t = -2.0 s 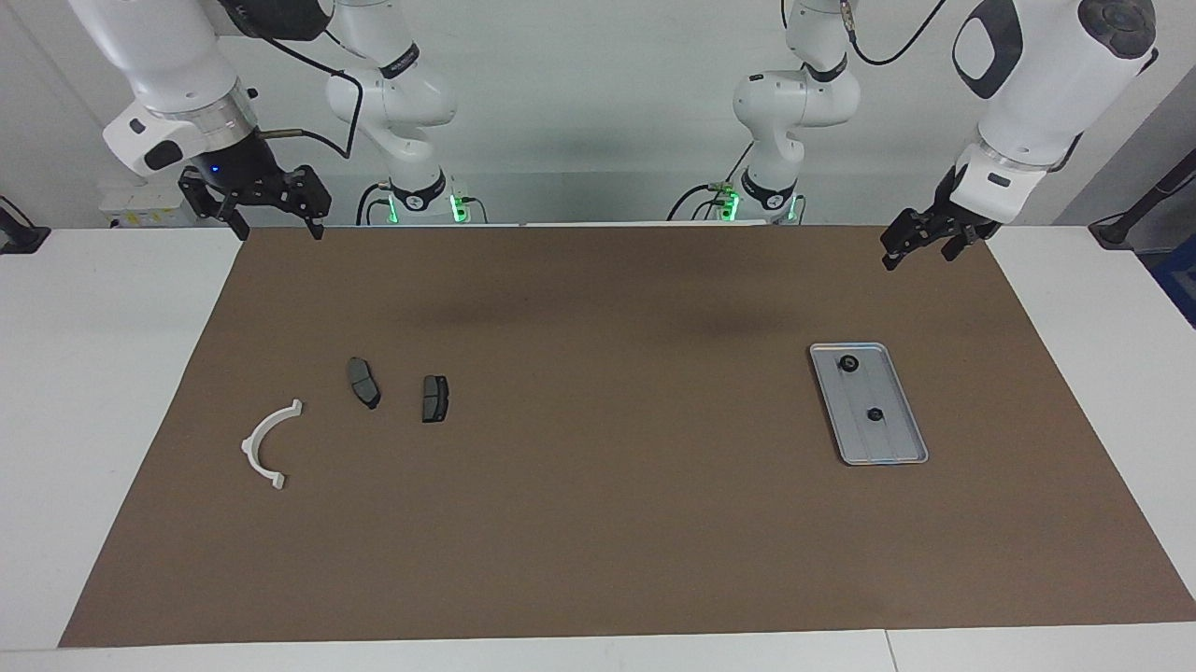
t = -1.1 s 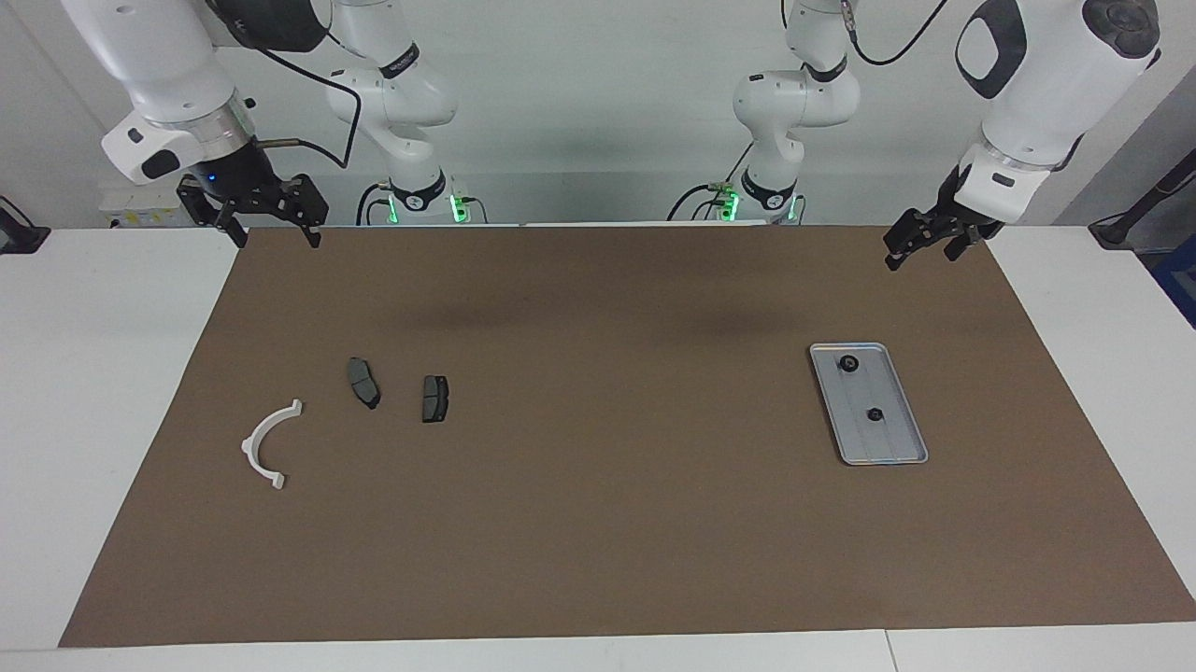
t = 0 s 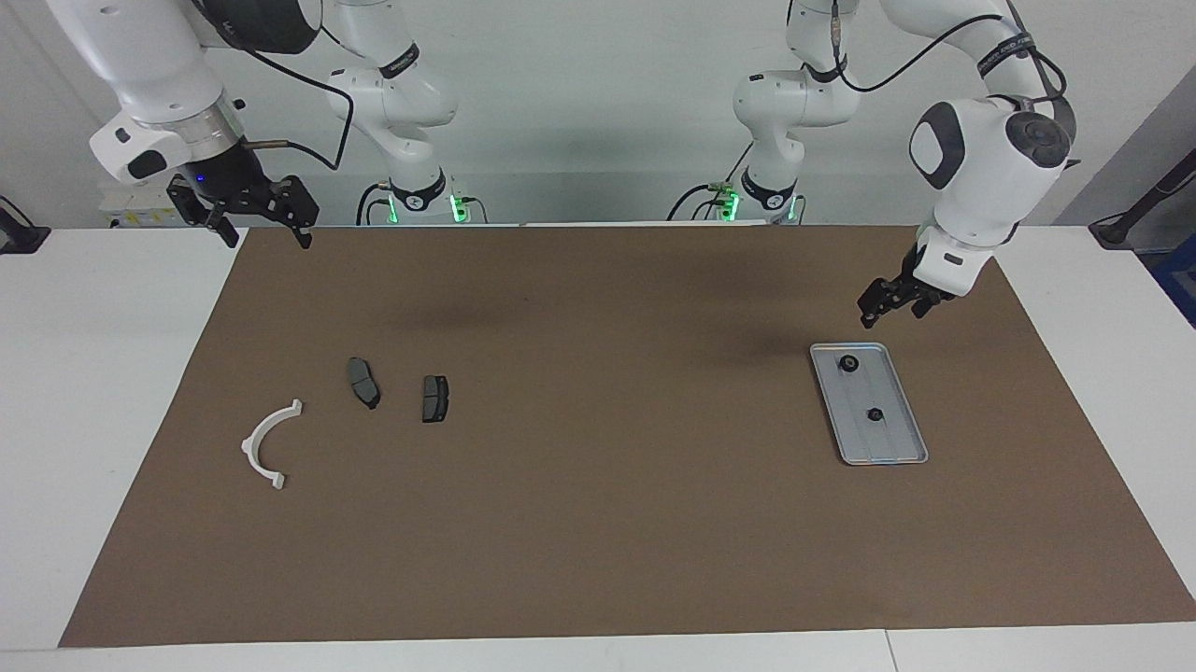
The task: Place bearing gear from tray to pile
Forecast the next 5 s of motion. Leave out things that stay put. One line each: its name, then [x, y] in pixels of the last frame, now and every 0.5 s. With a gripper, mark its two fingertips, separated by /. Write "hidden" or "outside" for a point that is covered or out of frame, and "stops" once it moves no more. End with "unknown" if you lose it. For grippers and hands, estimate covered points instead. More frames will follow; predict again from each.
larger black bearing gear: [848, 362] [848, 362] [848, 362] [848, 362] [848, 362] [848, 362] [848, 363] [819, 366] [735, 371] [673, 375] [595, 386]
robot's left gripper: [868, 327]/[915, 317] [852, 351]/[888, 342] [842, 368]/[873, 360] [839, 370]/[870, 363] [839, 371]/[865, 365] [837, 370]/[863, 364] [839, 370]/[855, 366] [837, 372]/[854, 368] [716, 377]/[732, 369] [608, 390]/[625, 382] [575, 397]/[591, 390]
robot's right gripper: [236, 242]/[304, 243] [239, 246]/[306, 247] [242, 250]/[308, 251] [242, 253]/[309, 253] [248, 263]/[316, 262] [258, 266]/[325, 264] [267, 272]/[334, 269] [263, 272]/[330, 270] [246, 273]/[314, 269] [243, 284]/[311, 280] [252, 315]/[318, 311]

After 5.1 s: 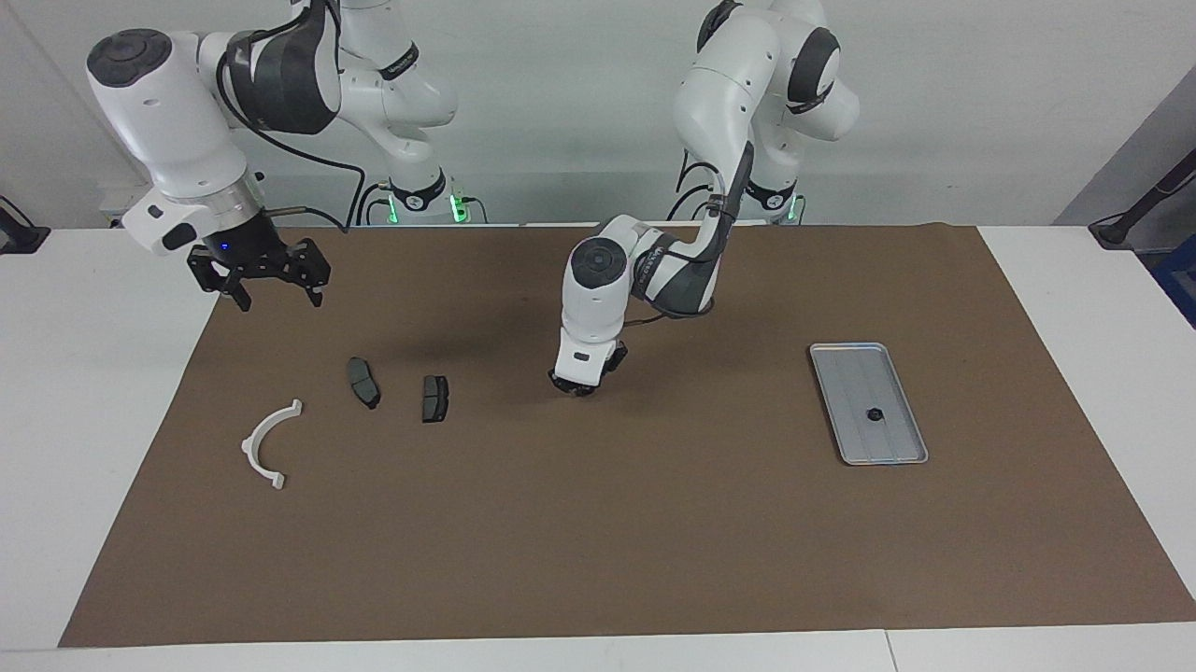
larger black bearing gear: [581, 388] [585, 392] [587, 392] [587, 392] [587, 392] [587, 392] [587, 392] [587, 392] [587, 392] [582, 399] [521, 423]
robot's left gripper: [576, 398]/[592, 390] [577, 400]/[593, 392] [580, 405]/[622, 382] [716, 397]/[758, 374] [815, 392]/[857, 380] [842, 400]/[875, 392] [880, 404]/[912, 395] [874, 407]/[906, 399] [868, 414]/[899, 405] [865, 418]/[897, 409] [861, 420]/[887, 412]
robot's right gripper: [253, 319]/[318, 315] [259, 341]/[324, 337] [262, 360]/[327, 355] [352, 409]/[413, 405] [505, 389]/[561, 390] [555, 396]/[607, 397] [563, 397]/[613, 397] [561, 400]/[610, 400] [572, 395]/[617, 394] [585, 397]/[604, 397] [507, 431]/[527, 430]

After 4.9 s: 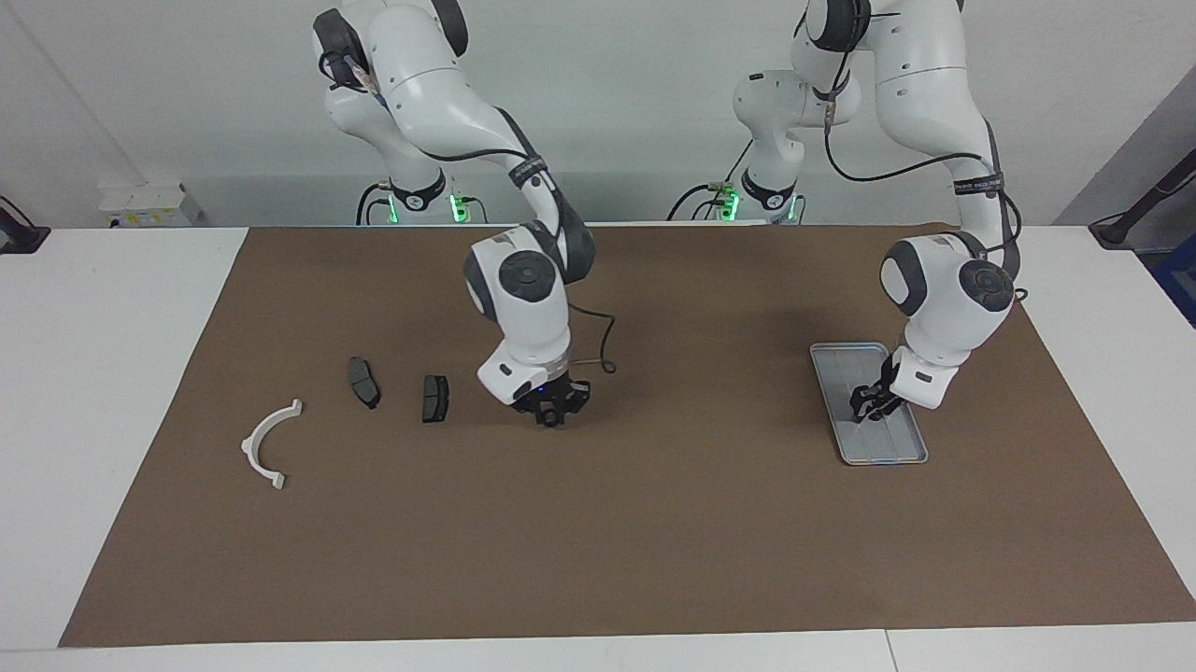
larger black bearing gear: [549, 418] [419, 441] [311, 455] [335, 448] [338, 447] stops
smaller black bearing gear: [875, 414] [874, 414] [871, 413] [804, 405] [733, 396] [662, 388] [598, 381] stops
robot's left gripper: [861, 420]/[888, 412] [864, 420]/[882, 415] [868, 417]/[878, 414] [802, 408]/[813, 403] [717, 389]/[728, 383] [628, 375]/[639, 368] [595, 385]/[605, 379] [586, 393]/[596, 386] stops
robot's right gripper: [541, 421]/[561, 421] [376, 450]/[399, 447] [304, 460]/[327, 455] [327, 454]/[348, 448] [335, 449]/[355, 443] [311, 451]/[367, 436] stops

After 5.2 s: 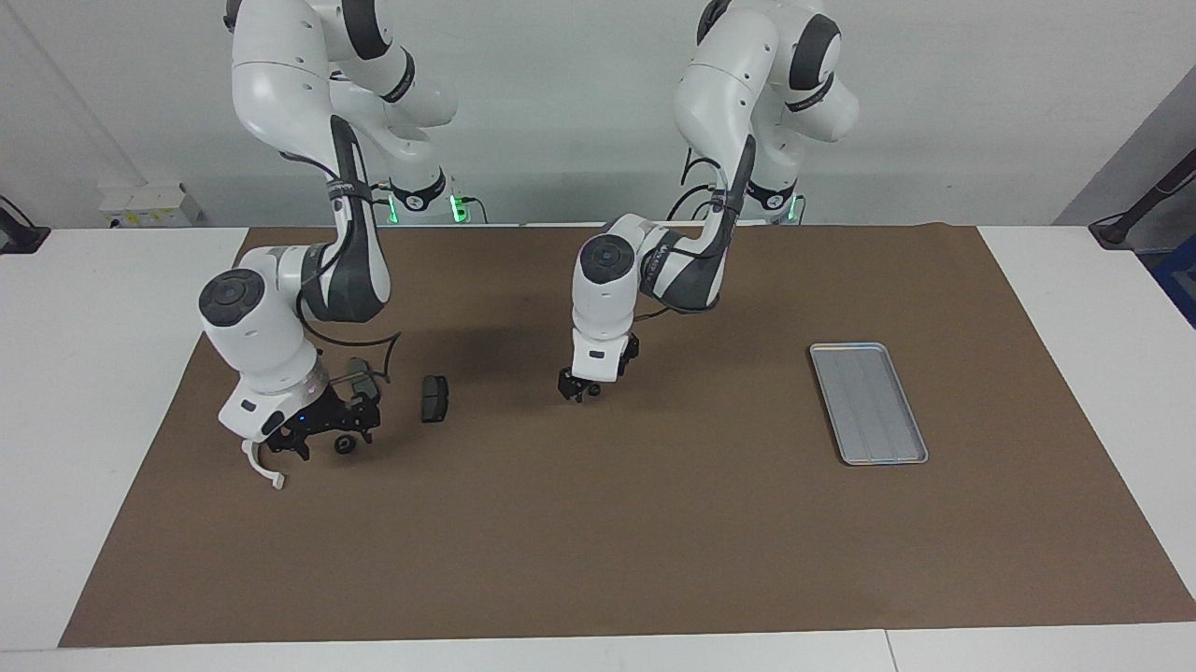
smaller black bearing gear: [594, 388] [594, 388] [594, 388] [594, 388] [594, 388] [594, 388] [594, 388] [593, 388] [578, 393] [423, 437] [383, 437]
robot's left gripper: [577, 400]/[614, 376] [624, 388]/[663, 357] [732, 332]/[772, 300] [836, 272]/[879, 249] [864, 240]/[911, 220] [893, 236]/[942, 219] [918, 238]/[968, 220] [907, 247]/[958, 229] stops
robot's right gripper: [308, 455]/[366, 440] [392, 436]/[449, 429] [477, 400]/[532, 401] [550, 358]/[602, 358] [569, 364]/[619, 358] [565, 384]/[614, 378] [568, 388]/[616, 382] [582, 390]/[605, 387] [562, 403]/[574, 402] [415, 436]/[430, 433] [375, 435]/[389, 431]

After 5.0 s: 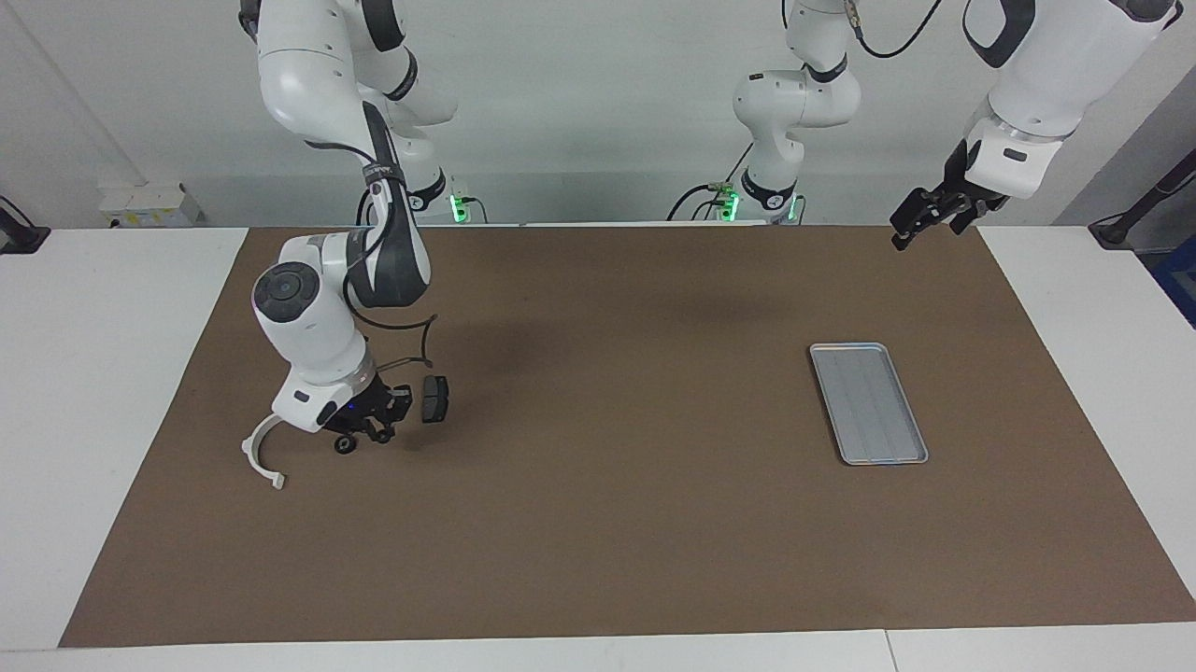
robot's right gripper: [375, 435]/[389, 432] [380, 435]/[393, 431] [382, 435]/[396, 432] [366, 437]/[404, 427] [321, 408]/[384, 397] [271, 314]/[340, 306] [257, 271]/[326, 268] [292, 262]/[362, 259] [272, 258]/[343, 255] [256, 248]/[326, 247] [237, 244]/[306, 245]

